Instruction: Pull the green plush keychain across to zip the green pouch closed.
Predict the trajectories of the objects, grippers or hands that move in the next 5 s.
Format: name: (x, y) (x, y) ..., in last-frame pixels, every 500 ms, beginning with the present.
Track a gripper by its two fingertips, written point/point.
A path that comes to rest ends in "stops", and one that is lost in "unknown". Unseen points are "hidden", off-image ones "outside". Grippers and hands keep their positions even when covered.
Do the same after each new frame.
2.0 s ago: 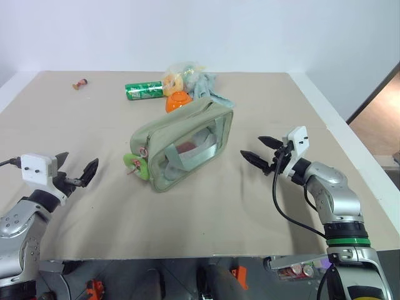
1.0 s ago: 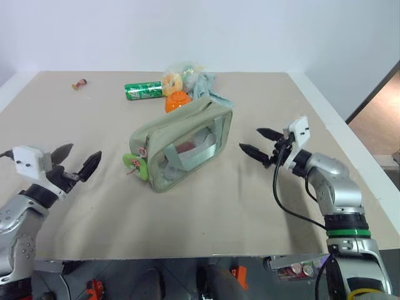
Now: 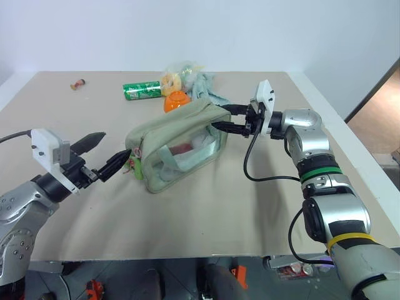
green pouch with clear window: (178, 146) (175, 143) (186, 144) (190, 152) (193, 154) stops
green plush keychain: (134, 165) (124, 152) (134, 138) hidden (143, 140) stops
left gripper: (106, 133)/(131, 149) (106, 126)/(131, 142) (105, 121)/(129, 136) (117, 120)/(139, 135) (114, 125)/(136, 139) (108, 127)/(131, 139) (116, 128)/(137, 142) (128, 131)/(141, 142) (136, 137)/(137, 139) (133, 135)/(136, 139) (132, 129)/(141, 142)
right gripper: (217, 107)/(211, 124) (217, 116)/(214, 121) (229, 125)/(225, 131) (235, 143)/(230, 149) (237, 142)/(232, 148) (237, 143)/(232, 149) stops

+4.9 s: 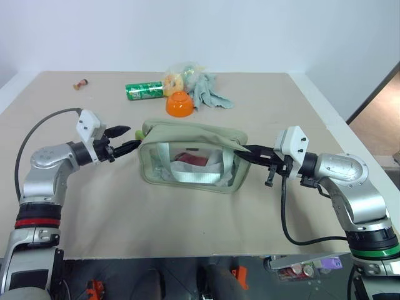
green plush keychain: (142, 138) (143, 138) (140, 135) (131, 126) (140, 111) (149, 97) (162, 98) (178, 101) (179, 100) (176, 106) (186, 117)
left gripper: (131, 128)/(141, 141) (138, 133)/(142, 144) (138, 131)/(139, 136) (126, 116)/(127, 123) (135, 100)/(137, 106) (144, 84)/(147, 90) (160, 84)/(163, 90) (180, 89)/(182, 94) (181, 88)/(183, 93) (179, 93)/(181, 98) (190, 105)/(191, 110)

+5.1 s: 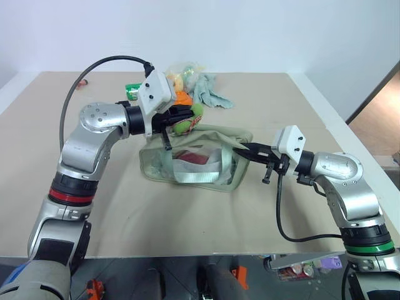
green pouch with clear window: (195, 157) (193, 157) (191, 156) (188, 154) (186, 154) (186, 154) (187, 156) (189, 156) (189, 157) (194, 160) (195, 162)
green plush keychain: (188, 120) (184, 123) (176, 120) (176, 123) (173, 125) (172, 125) (171, 127) (171, 127) (168, 129) (170, 133) hidden
left gripper: (193, 108)/(194, 113) (181, 96)/(187, 118) (157, 82)/(172, 112) (145, 85)/(162, 111) (132, 122)/(150, 145) (140, 136)/(156, 154) (145, 139)/(149, 142) (146, 141)/(150, 144) (146, 144)/(150, 149) (149, 149)/(153, 152) (150, 149)/(155, 152)
right gripper: (238, 143)/(233, 149) (236, 144)/(231, 150) (235, 144)/(229, 150) (232, 142)/(226, 149) (229, 142)/(224, 149) (229, 142)/(223, 149) (229, 142)/(224, 149) (235, 143)/(226, 164) (262, 86)/(244, 111) (198, 94)/(190, 121) (185, 117)/(195, 139)

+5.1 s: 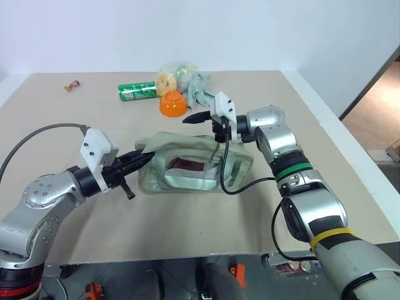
green pouch with clear window: (195, 163) (196, 163) (196, 163) (196, 163) (195, 161) (195, 159) (195, 157) (195, 156) (196, 155) (196, 154) (191, 154)
green plush keychain: hidden hidden hidden (171, 137) (174, 122) (173, 112) (173, 104) (173, 97) (178, 95) (178, 94) (164, 100)
left gripper: (150, 149)/(155, 152) (151, 148)/(156, 152) (152, 148)/(157, 151) (152, 148)/(157, 151) (151, 145)/(156, 149) (151, 142)/(155, 146) (151, 140)/(155, 144) (150, 138)/(154, 142) (152, 136)/(156, 139) (152, 134)/(157, 138) (145, 137)/(153, 141)
right gripper: (182, 122)/(196, 143) (178, 126)/(189, 143) (178, 130)/(184, 141) (177, 134)/(179, 139) (179, 119)/(177, 124) (180, 108)/(178, 114) (181, 101)/(179, 107) (181, 94)/(179, 100) (186, 92)/(183, 98) (186, 92)/(183, 98) (172, 98)/(168, 104)

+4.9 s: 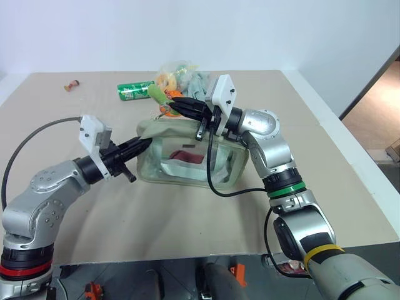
green pouch with clear window: (192, 154) (189, 153) (189, 153) (189, 154) (186, 152) (187, 151) (187, 148) (184, 144) (188, 146) (206, 143) (204, 142)
green plush keychain: (163, 100) (166, 100) (168, 101) (172, 101) (171, 100) (174, 83) (189, 79) (236, 85) (264, 116) (276, 138) (266, 130)
left gripper: (147, 136)/(152, 139) (137, 139)/(153, 148) (141, 127)/(155, 142) (146, 130)/(154, 137) (143, 131)/(148, 134) (144, 131)/(150, 134) (144, 130)/(150, 133) (141, 127)/(146, 130) (144, 128)/(149, 131) (144, 129)/(146, 131) (148, 133)/(152, 137)
right gripper: (171, 98)/(168, 104) (173, 99)/(170, 104) (176, 99)/(173, 105) (179, 99)/(176, 104) (179, 98)/(176, 104) (182, 81)/(180, 88) (198, 77)/(196, 84) (244, 84)/(241, 90) (269, 114)/(267, 119) (281, 137)/(278, 142) (271, 129)/(269, 134)

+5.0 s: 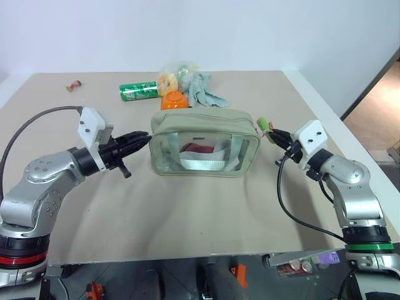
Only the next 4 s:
green plush keychain: (266, 130) (261, 126) (261, 125) (270, 128) (283, 133) (282, 139) (266, 147) (258, 156) (256, 159)
left gripper: (148, 133)/(152, 137) (154, 122)/(167, 139) (163, 126)/(171, 131) (163, 127)/(170, 132) (164, 128)/(171, 133) (164, 128)/(171, 133) (162, 127)/(169, 133) (147, 113)/(163, 129) (126, 98)/(149, 119)
right gripper: (271, 129)/(269, 134) (267, 124)/(263, 129) (266, 124)/(262, 129) (276, 128)/(272, 133) (289, 134)/(285, 137) (287, 140)/(283, 144) (268, 146)/(264, 149) (281, 134)/(262, 148) (289, 140)/(266, 157)

